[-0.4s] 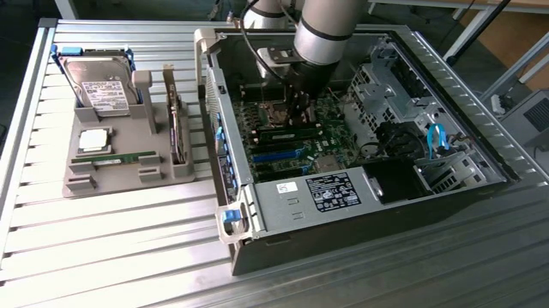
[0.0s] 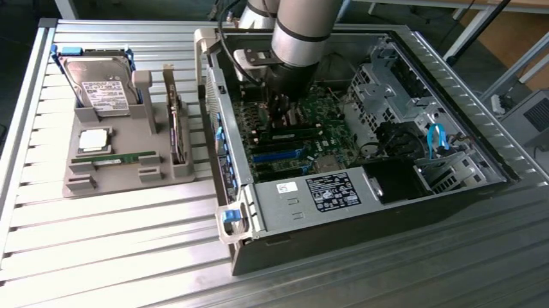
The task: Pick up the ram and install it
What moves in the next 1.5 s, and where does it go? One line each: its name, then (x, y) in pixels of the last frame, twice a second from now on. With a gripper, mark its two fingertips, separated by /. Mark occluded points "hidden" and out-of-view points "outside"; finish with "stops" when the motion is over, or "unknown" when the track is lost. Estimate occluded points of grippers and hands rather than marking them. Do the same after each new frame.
gripper: (273, 130)/(273, 130) (268, 132)/(268, 132) (269, 130)/(269, 130) (289, 127)/(289, 127)

